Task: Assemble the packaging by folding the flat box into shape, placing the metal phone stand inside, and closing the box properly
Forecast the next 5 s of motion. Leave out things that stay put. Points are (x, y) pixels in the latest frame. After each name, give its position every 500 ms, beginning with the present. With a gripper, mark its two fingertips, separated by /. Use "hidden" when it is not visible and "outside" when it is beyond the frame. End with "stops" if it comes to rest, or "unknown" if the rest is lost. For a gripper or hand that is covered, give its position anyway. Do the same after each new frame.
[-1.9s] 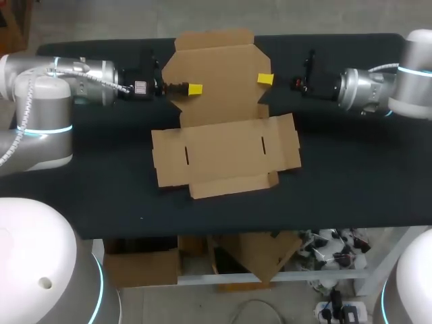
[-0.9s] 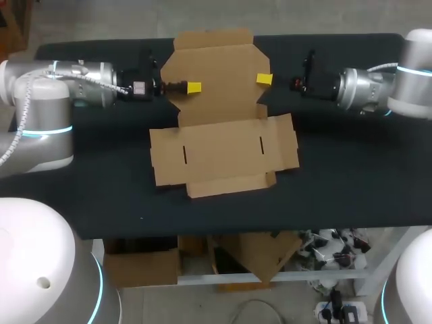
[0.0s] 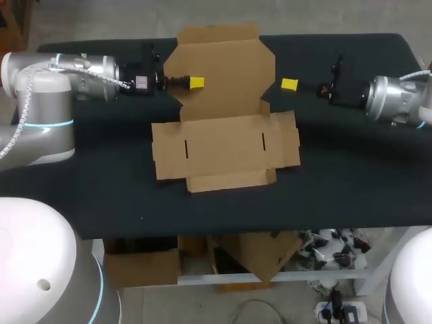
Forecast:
brown cardboard box: (223, 113) (229, 106) (232, 103) (234, 101) (234, 101) (235, 100) (237, 95) (239, 90) (239, 88) (242, 88) (244, 89)
left gripper: (204, 82)/(204, 84) (209, 76)/(209, 78) (213, 73)/(213, 74) (214, 72)/(214, 73) (214, 72)/(214, 73) (215, 70)/(215, 71) (217, 67)/(217, 68) (219, 63)/(219, 64) (219, 62)/(219, 63) (222, 62)/(222, 63) (225, 63)/(225, 64)
right gripper: (282, 83)/(279, 94) (302, 97)/(301, 99) (308, 110)/(308, 112) (311, 116)/(311, 117) (312, 118)/(313, 117) (315, 125)/(316, 124) (316, 131)/(317, 129) (314, 134)/(315, 132) (311, 136)/(312, 134) (308, 142)/(310, 140) (306, 144)/(307, 142)

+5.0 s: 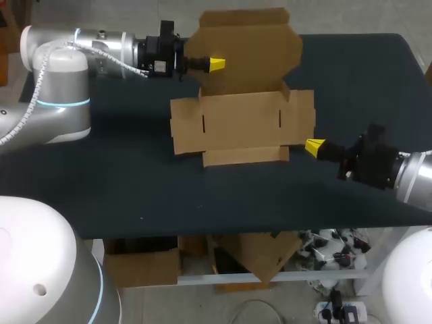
brown cardboard box: (244, 89) (244, 91) (244, 93) (244, 94) (245, 89) (246, 87) (246, 83) (246, 88) (244, 91) (241, 94) (240, 97)
left gripper: (225, 63)/(225, 64) (225, 67)/(225, 67) (225, 69)/(225, 69) (224, 70)/(224, 69) (225, 66)/(225, 65) (225, 66)/(225, 65) (226, 66)/(226, 66) (226, 70)/(226, 69) (225, 72)/(225, 71) (221, 74)/(221, 74) (221, 75)/(221, 75)
right gripper: (306, 144)/(307, 142) (300, 146)/(302, 144) (296, 148)/(297, 146) (292, 149)/(293, 147) (291, 150)/(293, 148) (293, 150)/(294, 148) (297, 153)/(298, 151) (297, 154)/(299, 152) (296, 155)/(297, 153) stops

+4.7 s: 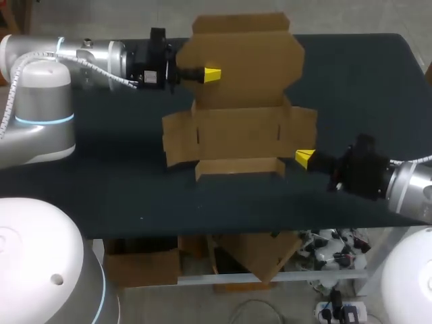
brown cardboard box: (240, 95) (240, 99) (239, 103) stops
left gripper: (221, 74)/(221, 74) (221, 76)/(221, 76) (219, 81)/(219, 80) stops
right gripper: (296, 155)/(297, 153) (293, 157)/(294, 155) (288, 157)/(290, 155) (281, 159)/(282, 157) (278, 162)/(280, 160) (263, 167)/(265, 165) (251, 173)/(253, 171) (244, 172)/(246, 170) (243, 170)/(245, 168) (241, 168)/(243, 166) (241, 167)/(243, 165)

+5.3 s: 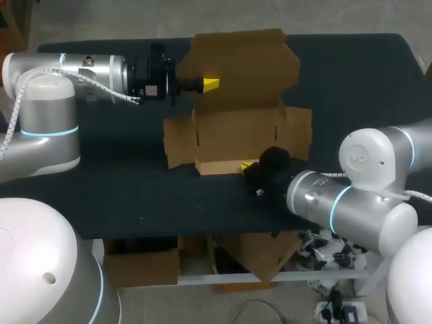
brown cardboard box: (238, 105) (238, 105) (239, 108) (239, 111) (239, 115) (240, 119) (240, 124) stops
left gripper: (219, 83)/(219, 82) (219, 83)/(219, 82) (219, 89)/(219, 88) (219, 94)/(219, 93) (219, 101)/(219, 100) (220, 108)/(220, 106) (220, 115)/(220, 113) (222, 119)/(222, 118) stops

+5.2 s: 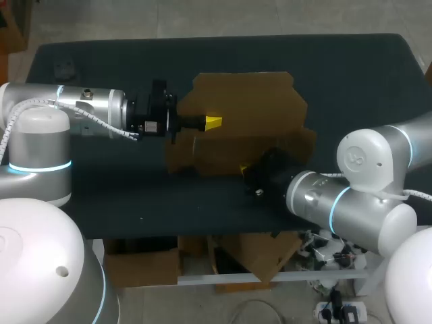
right gripper: (240, 169)/(242, 167) (240, 169)/(242, 167) (240, 169)/(242, 167) (241, 169)/(243, 167) (240, 169)/(242, 166) (240, 169)/(242, 166) (240, 167)/(242, 165) (239, 167)/(241, 165) (244, 171)/(246, 168) (264, 174)/(266, 172) (295, 173)/(298, 170)

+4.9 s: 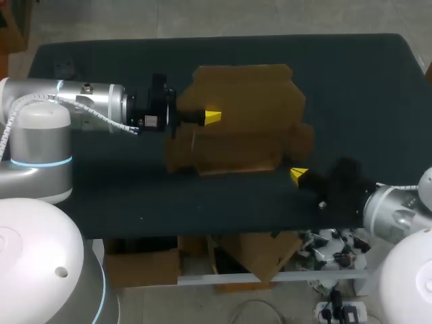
right gripper: (290, 173)/(292, 171) (312, 176)/(321, 166) (315, 167)/(327, 152) (311, 159)/(323, 142) (304, 153)/(316, 139) (298, 148)/(310, 140) (297, 148)/(303, 144) (292, 155)/(301, 148) (282, 166)/(295, 151) (275, 173)/(288, 156) (269, 185)/(281, 169)

